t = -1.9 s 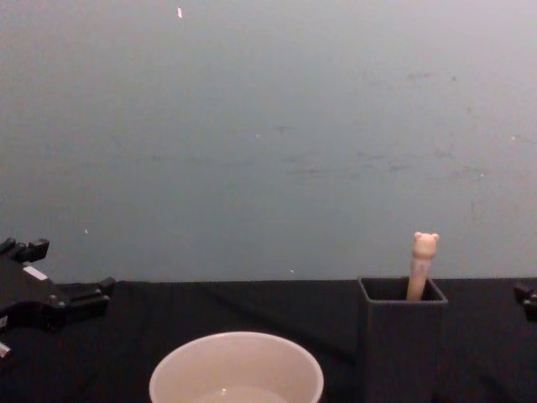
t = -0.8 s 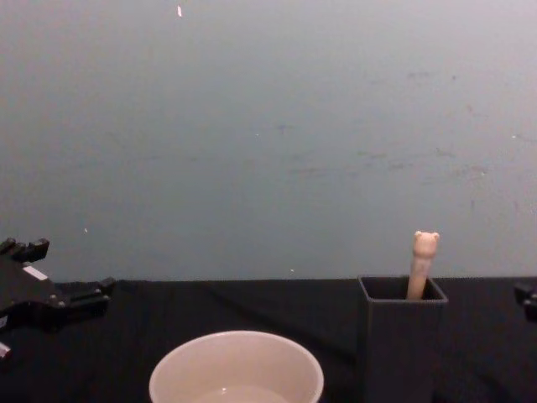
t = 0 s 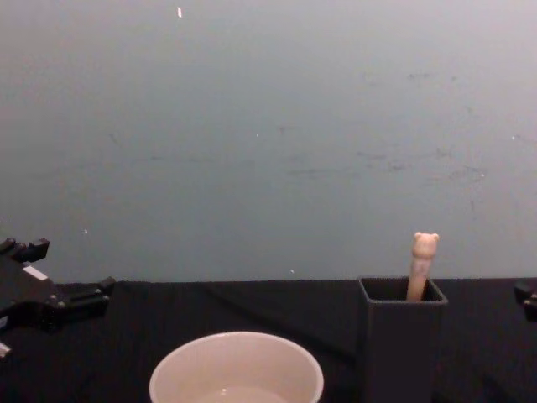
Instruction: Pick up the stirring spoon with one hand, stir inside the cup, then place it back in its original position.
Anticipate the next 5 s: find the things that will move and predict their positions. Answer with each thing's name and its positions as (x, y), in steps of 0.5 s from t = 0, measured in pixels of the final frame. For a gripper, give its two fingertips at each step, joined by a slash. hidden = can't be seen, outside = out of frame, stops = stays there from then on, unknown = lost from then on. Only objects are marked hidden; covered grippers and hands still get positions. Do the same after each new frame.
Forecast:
robot's right gripper: (524, 292)/outside (524, 292)/outside (509, 291)/outside (493, 285)/outside (464, 279)/(500, 250) (413, 266)/(447, 240) (387, 261)/(421, 237) (379, 261)/(414, 236) (381, 259)/(412, 237) (390, 252)/(405, 242) (396, 250)/(403, 245)

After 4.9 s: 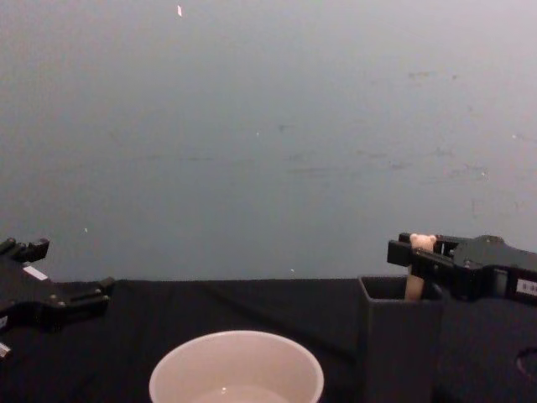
metal spoon with bear handle: (409, 321) (409, 310) (415, 233) (415, 182) (370, 209) (314, 256) (258, 302) (245, 317) (250, 324) (270, 332) (268, 339)
robot's right gripper: (396, 250)/(403, 245) (395, 237)/(404, 232) (409, 155)/(418, 151) (420, 101)/(430, 98) (357, 88)/(366, 85) (273, 148)/(283, 144) (241, 223)/(251, 216) (223, 245)/(233, 238) (228, 245)/(238, 237) (259, 254)/(269, 245) (234, 269)/(243, 260)

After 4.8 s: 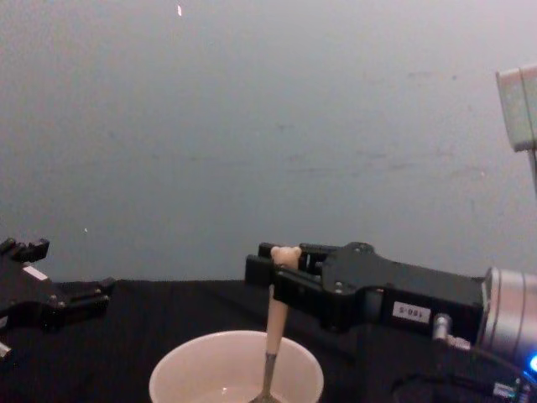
metal spoon with bear handle: (273, 346) (260, 329) (248, 312) (275, 331) (258, 353) (233, 334) (252, 323) (267, 346) (260, 353) (232, 337) (257, 328)
robot's right gripper: (255, 265)/(264, 257) (211, 259)/(221, 250) (230, 237)/(240, 229) (259, 251)/(268, 243) (238, 280)/(247, 270) (211, 254)/(221, 245) (234, 242)/(244, 235) (265, 259)/(274, 250) (234, 280)/(244, 270) (207, 260)/(217, 251) (241, 252)/(251, 244)

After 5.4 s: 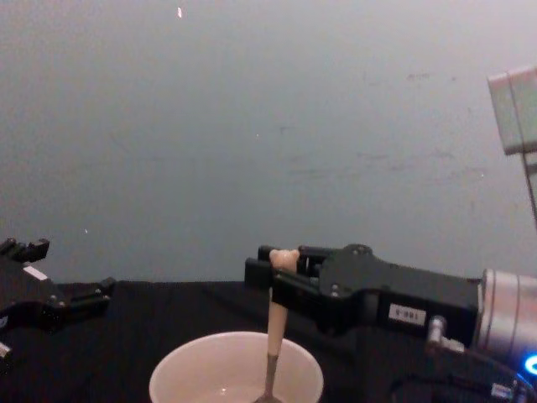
metal spoon with bear handle: (274, 348) (237, 351) (243, 326) (258, 306) (294, 214) (363, 172) (393, 195) (408, 234) (399, 291) (400, 316) (400, 318)
robot's right gripper: (253, 270)/(262, 261) (214, 278)/(224, 268) (221, 246)/(231, 238) (239, 231)/(249, 223) (283, 131)/(294, 127) (356, 89)/(367, 85) (395, 109)/(405, 105) (394, 158)/(405, 153) (382, 218)/(393, 214) (383, 245)/(394, 241) (382, 247)/(394, 244)

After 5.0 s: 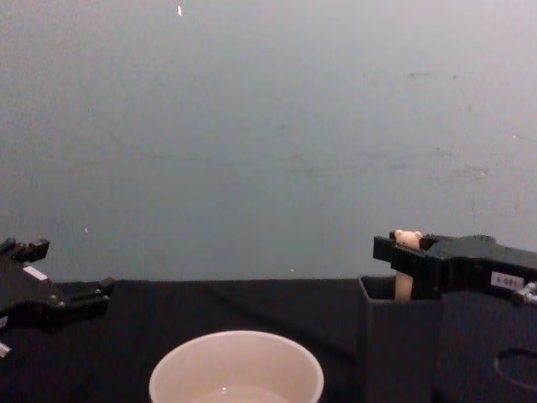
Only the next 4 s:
robot's right gripper: (382, 247)/(394, 244) (369, 249)/(402, 238) (361, 251)/(411, 235) (417, 134)/(474, 123) (441, 249)/(501, 231) (433, 280)/(492, 261) stops

